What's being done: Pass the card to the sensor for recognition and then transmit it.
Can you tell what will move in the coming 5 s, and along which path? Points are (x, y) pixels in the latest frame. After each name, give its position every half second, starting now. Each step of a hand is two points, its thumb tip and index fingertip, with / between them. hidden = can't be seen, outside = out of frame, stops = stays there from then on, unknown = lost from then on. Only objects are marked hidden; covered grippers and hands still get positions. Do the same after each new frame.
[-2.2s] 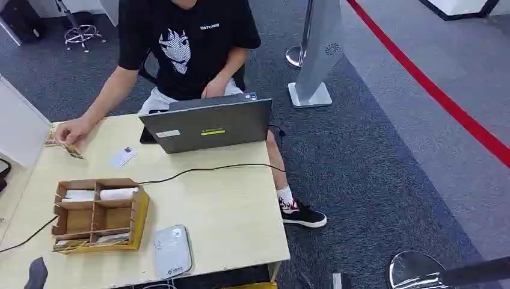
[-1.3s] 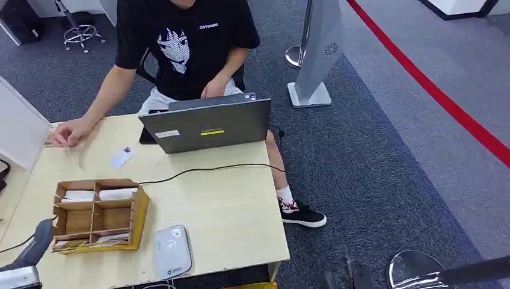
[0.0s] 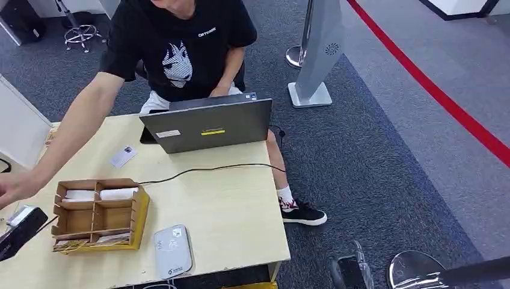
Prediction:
yellow printed card: (3, 219) (3, 217) hidden hidden (57, 183) (134, 211) (142, 230) (149, 250) (157, 270) (132, 219) (103, 194)
gray card reader: (172, 251) (172, 251) (172, 251) (172, 251) (172, 251) (172, 251) (175, 246) (177, 240) (179, 235) stops
left robot hand: (0, 233)/(0, 204) (0, 224)/(0, 212) (0, 204)/(0, 195) (0, 200)/(0, 192) (57, 188)/(57, 179) (131, 215)/(131, 206) (139, 234)/(139, 225) (146, 253)/(146, 244) (154, 272)/(153, 263) (133, 224)/(133, 215) (97, 200)/(97, 191)
right robot hand: (333, 260)/(356, 241) (333, 260)/(356, 242) (335, 260)/(357, 241) (335, 260)/(357, 241) (337, 257)/(361, 240) (343, 248)/(367, 231) (341, 250)/(365, 232) (339, 251)/(363, 233) (337, 252)/(361, 234) (333, 253)/(357, 234) (330, 255)/(355, 236)
human hand on the left: (0, 207)/(0, 200) (0, 200)/(0, 196) (0, 178)/(0, 170) (106, 146)/(96, 152) (90, 142)/(86, 147) (92, 144)/(88, 148) (91, 143)/(88, 147) (90, 142)/(87, 147) (89, 141)/(86, 146) (96, 140)/(96, 146) (92, 157)/(98, 164)
human hand on the right: (210, 97)/(214, 105) (210, 97)/(214, 105) (210, 97)/(213, 105) (201, 97)/(206, 105) (203, 97)/(207, 105) (204, 97)/(208, 105) (202, 97)/(206, 105) (200, 97)/(205, 105) (198, 97)/(203, 105) (203, 96)/(207, 105) (207, 96)/(211, 105)

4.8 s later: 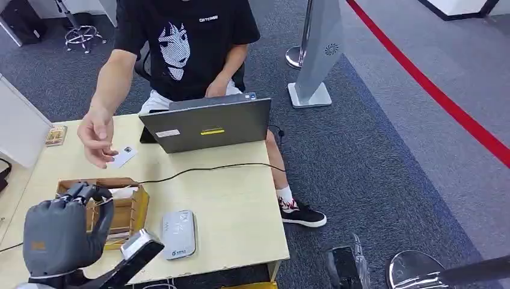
yellow printed card: (116, 196) (85, 189) (67, 138) (57, 137) stops
white ID card: (124, 156) (124, 156) (124, 156) (124, 156) (124, 156) (122, 157) (91, 141) (78, 135) stops
left robot hand: (108, 203)/(108, 194) (82, 195)/(81, 186) (91, 206)/(69, 164) (120, 232)/(116, 177) (131, 251)/(143, 197) (118, 255)/(120, 201) (108, 266)/(106, 210) (103, 270)/(100, 216) (100, 268)/(99, 216) (101, 265)/(101, 212) (104, 262)/(106, 210)
right robot hand: (330, 252)/(355, 234) (331, 259)/(355, 240) (332, 260)/(358, 242) (340, 268)/(367, 243) (341, 269)/(367, 245) (343, 265)/(368, 245) (343, 264)/(368, 245) (342, 264)/(365, 244) (339, 263)/(362, 243) stops
human hand on the left: (105, 140)/(109, 147) (73, 183)/(80, 190) (62, 132)/(60, 134) (70, 131)/(57, 134) (64, 136)/(53, 144) (137, 139)/(133, 152) (119, 133)/(114, 143) (112, 133)/(108, 140) stops

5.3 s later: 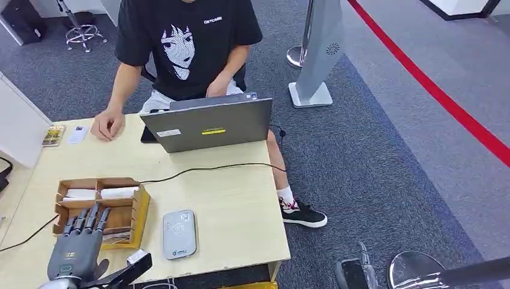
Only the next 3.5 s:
yellow printed card: (112, 238) (112, 238) (111, 238) (108, 230) (81, 196) (47, 154) (50, 130) (53, 111)
left robot hand: (106, 261)/(108, 208) (110, 259)/(114, 210) (109, 249)/(111, 224) (105, 235)/(105, 225) (71, 203)/(71, 193) (30, 175)/(31, 161) (32, 179)/(28, 151) (33, 183)/(25, 143)
human hand on the left: (112, 133)/(110, 139) (112, 133)/(110, 139) (112, 134)/(110, 139) (120, 150)/(110, 159) (93, 159)/(79, 182) (40, 132)/(36, 163) (45, 119)/(36, 139) (49, 108)/(37, 121)

